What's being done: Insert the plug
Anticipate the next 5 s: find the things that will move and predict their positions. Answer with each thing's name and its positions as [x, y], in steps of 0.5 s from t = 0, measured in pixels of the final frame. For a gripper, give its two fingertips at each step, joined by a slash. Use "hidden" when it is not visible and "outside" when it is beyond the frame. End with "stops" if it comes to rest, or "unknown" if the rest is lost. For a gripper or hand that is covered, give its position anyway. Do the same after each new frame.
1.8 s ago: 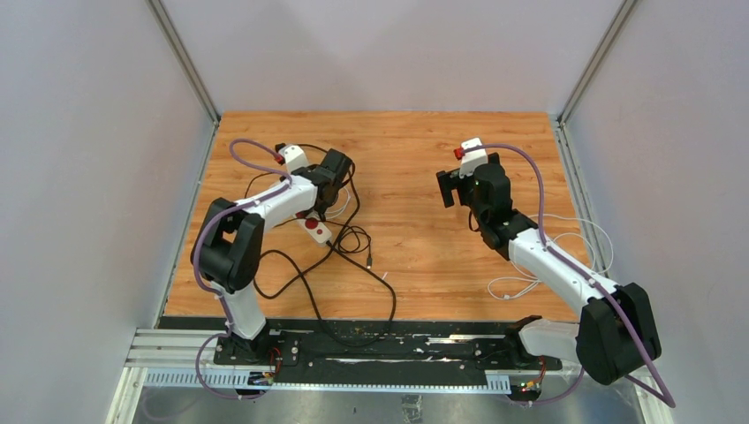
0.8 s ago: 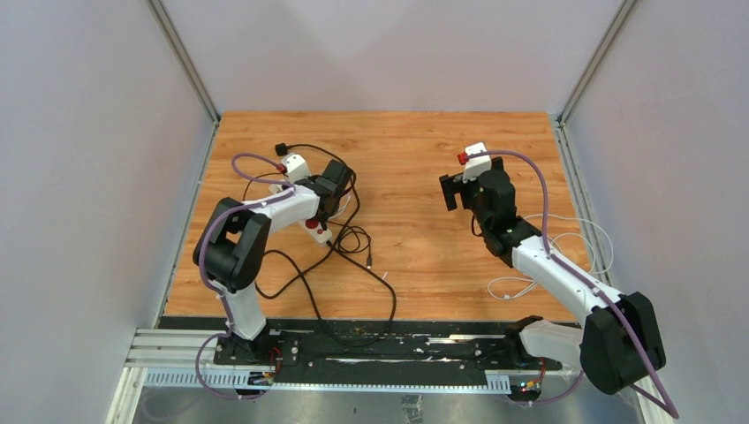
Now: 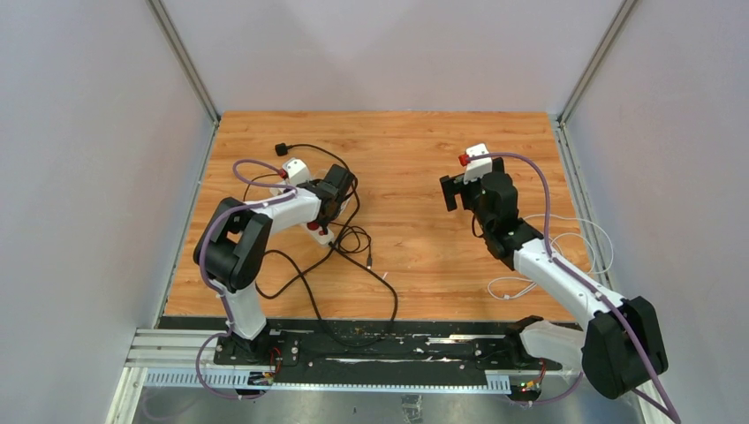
thin coiled black cable: [353, 241] [356, 244] [356, 244] [356, 244] [356, 244] [356, 244] [359, 250] [339, 279] [335, 301] [344, 290] [344, 290]
robot's left gripper: [299, 211]/[307, 205] [302, 218]/[315, 209] [296, 219]/[325, 202] [273, 198]/[307, 183] [269, 222]/[303, 208] [277, 229]/[309, 215] [279, 229]/[310, 215] [276, 222]/[308, 207] [270, 220]/[301, 204] [273, 217]/[305, 203] [285, 219]/[317, 208]
robot's right gripper: [450, 184]/[484, 172] [453, 179]/[489, 168] [451, 181]/[486, 168] [432, 185]/[460, 171] [346, 242]/[351, 223] [338, 242]/[340, 229] [341, 236]/[341, 236] [325, 254]/[325, 254] [326, 274]/[332, 250] [497, 201]/[531, 212] [505, 231]/[526, 245]

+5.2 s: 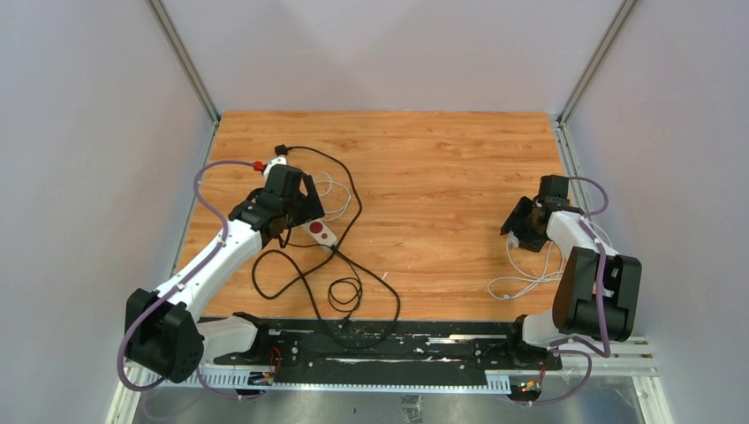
white charger plug: [514, 241] [514, 241] hidden [398, 212] [390, 214] [384, 217] [369, 204] [285, 145] [205, 126] hidden hidden
white charger cable: [552, 255] [551, 256] [502, 247] [396, 227] [385, 213] [381, 220] [371, 211] [303, 196] [230, 243] [244, 267] [264, 258]
robot's left gripper: [286, 218]/[318, 207] [288, 217]/[320, 206] [306, 207]/[336, 199] [371, 208]/[388, 205] [373, 214]/[392, 209] [389, 215]/[395, 213] [375, 208]/[382, 207] [288, 136]/[298, 134] [165, 153]/[178, 142] [255, 207]/[266, 202] [294, 231]/[303, 226]
robot's right gripper: [503, 233]/[520, 245] [510, 236]/[518, 242] [476, 204]/[487, 203] [401, 224]/[405, 213] [383, 222]/[386, 210] [383, 221]/[387, 209] [384, 222]/[398, 187] [398, 208]/[420, 175] [402, 204]/[427, 173] [405, 204]/[430, 174] [407, 208]/[432, 178]

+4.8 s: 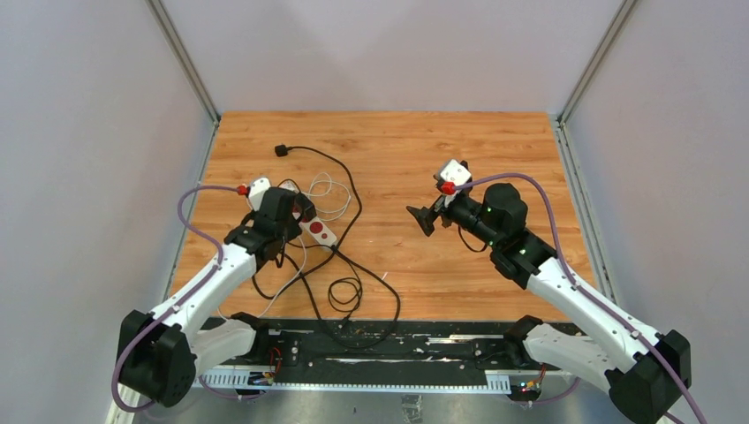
white charger cable: [267, 264] [260, 248] [258, 247] [259, 246] stops
robot's left gripper: [283, 228]/[293, 223] [299, 225]/[308, 220] [306, 222]/[316, 218] [310, 225]/[320, 221] [314, 221]/[323, 218] stops

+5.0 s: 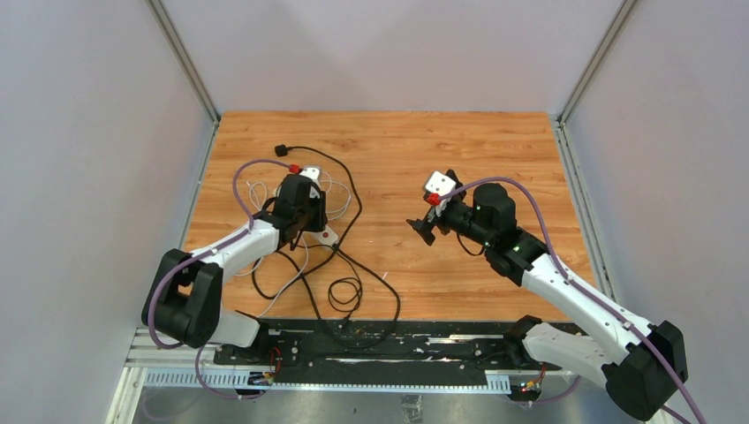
white charger cable: [263, 245] [263, 245] [263, 245] [264, 244] [265, 244] [266, 243] [267, 242] [267, 244] [267, 245] [267, 249] [264, 262]
robot's left gripper: [317, 220]/[326, 221] [317, 221]/[327, 221] [317, 220]/[327, 220] [320, 221]/[329, 222] [321, 220]/[330, 218] [325, 219]/[335, 218] [325, 220]/[335, 218] [325, 220]/[335, 218] [319, 231]/[336, 228] [308, 234]/[340, 231] [289, 171]/[326, 167]
robot's right gripper: [407, 220]/[427, 187] [405, 221]/[425, 189] [405, 221]/[425, 188] [408, 222]/[428, 188] [405, 226]/[423, 192] [406, 226]/[424, 192] [405, 226]/[423, 191] [405, 226]/[423, 192] [405, 227]/[423, 192] [404, 228]/[422, 192] [451, 171]/[488, 163]

